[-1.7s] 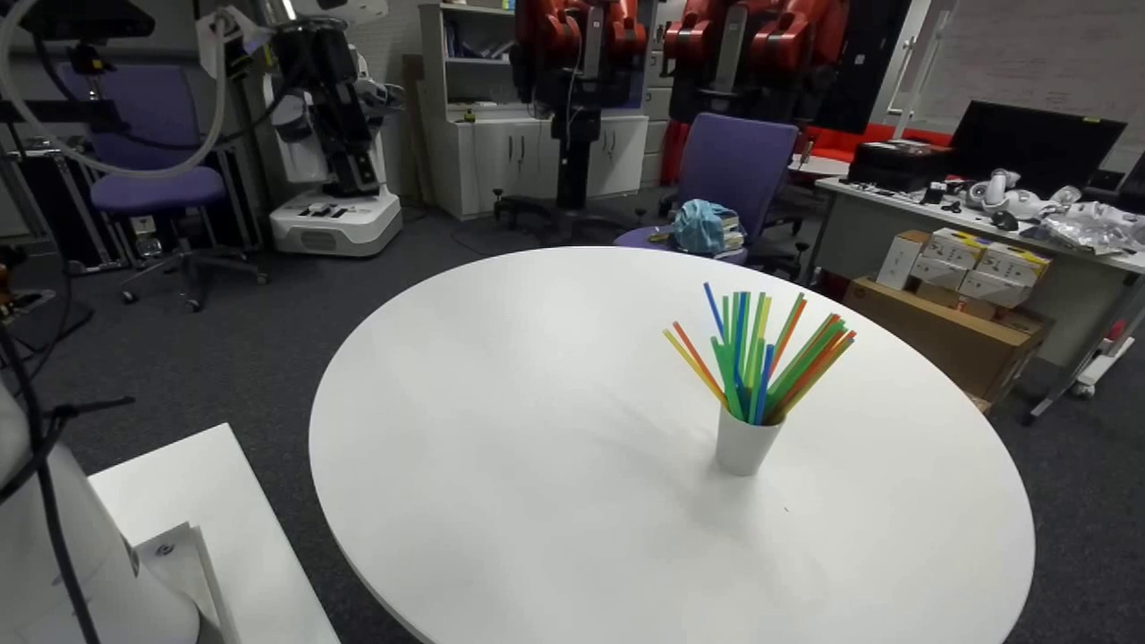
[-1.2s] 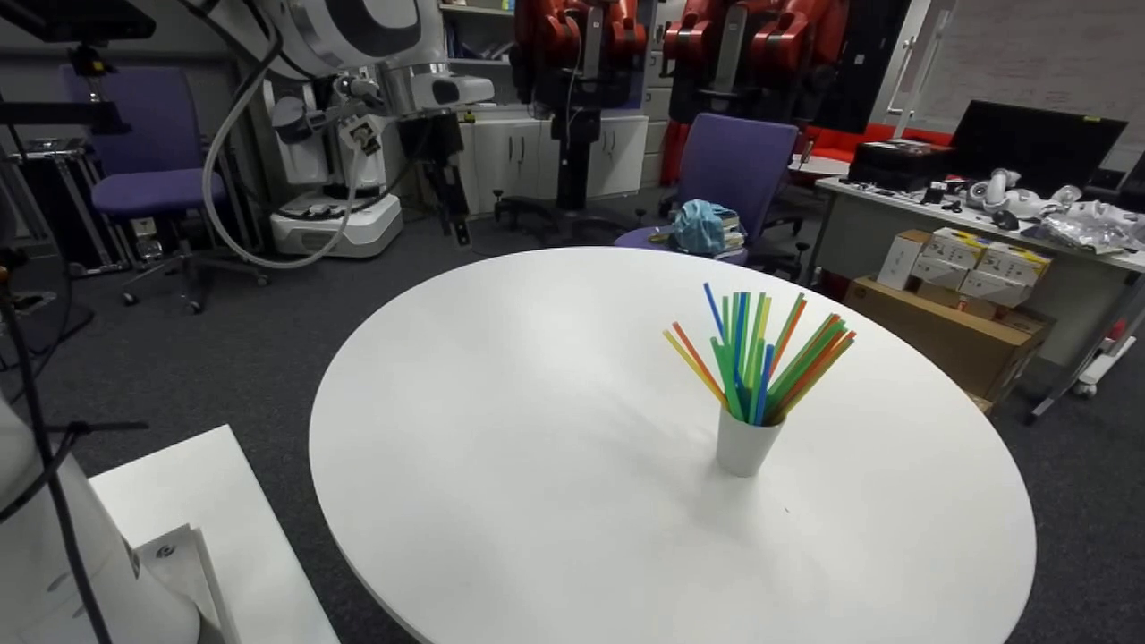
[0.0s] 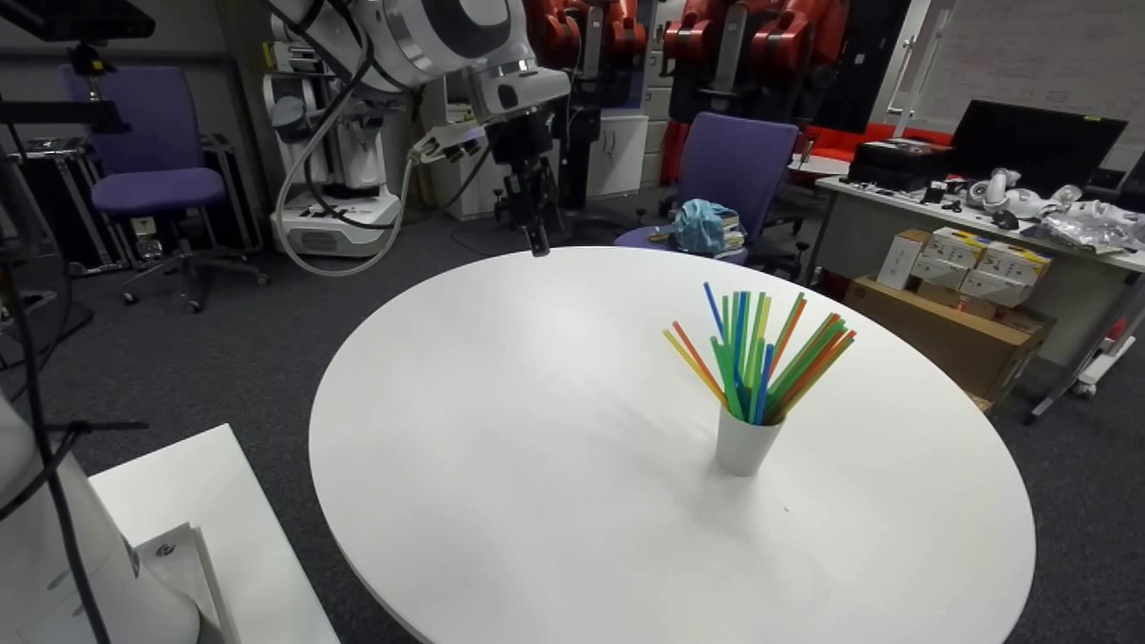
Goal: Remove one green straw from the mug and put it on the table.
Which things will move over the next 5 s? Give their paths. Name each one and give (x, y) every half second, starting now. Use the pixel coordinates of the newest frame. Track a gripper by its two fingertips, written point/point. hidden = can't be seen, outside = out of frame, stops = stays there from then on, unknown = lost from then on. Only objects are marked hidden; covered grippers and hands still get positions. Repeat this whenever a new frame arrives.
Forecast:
green straw: (730, 397) (730, 397) (730, 397) (730, 397) (730, 397) (730, 397) (730, 397) (730, 397) (730, 397) (730, 397) (733, 367)
gripper: (546, 255)/(558, 235) (566, 285)/(600, 261) (622, 340)/(680, 315) (649, 343)/(719, 320) (647, 317)/(703, 290) (636, 324)/(687, 297) (677, 359)/(729, 326) (683, 358)/(718, 335) (692, 358)/(715, 342) (692, 360)/(721, 340) (711, 355)/(712, 354)

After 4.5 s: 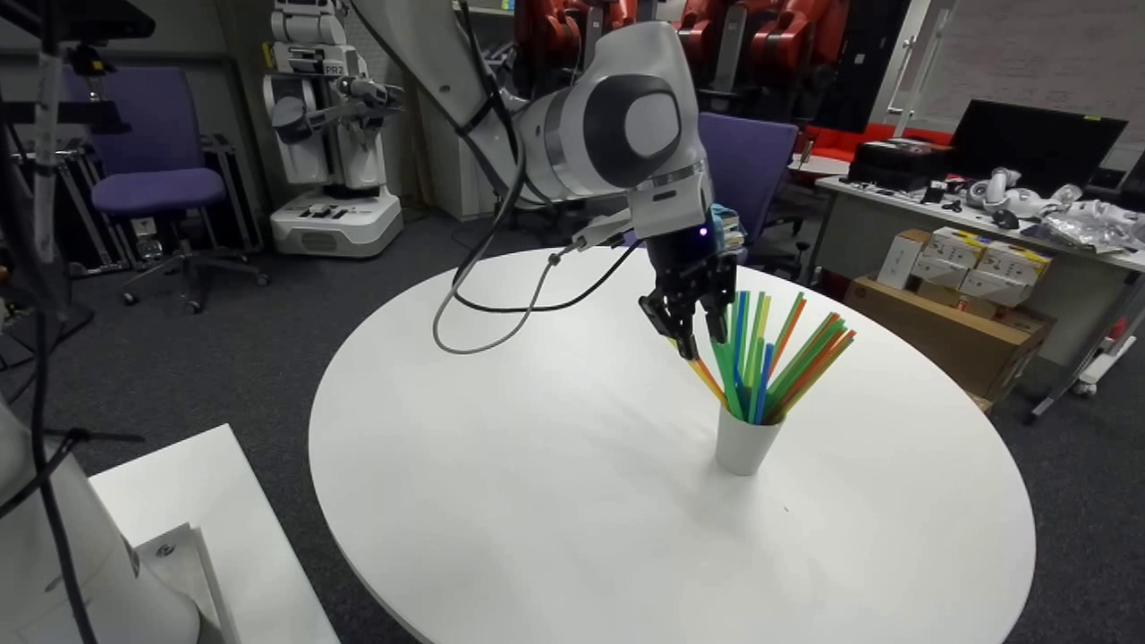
green straw: (730, 397) (733, 365) (728, 326) (677, 245) (626, 182) (588, 233) (550, 284) (515, 329) (502, 359) (511, 378) (516, 386)
gripper: (693, 360)/(720, 341) (711, 354)/(712, 354) (736, 266)/(737, 265) (724, 123)/(724, 122) (618, 144)/(618, 144) (588, 204)/(588, 204) (552, 230)/(552, 230) (499, 329)/(499, 328) (495, 383)/(495, 383) (491, 406)/(495, 400) (488, 404)/(502, 388)

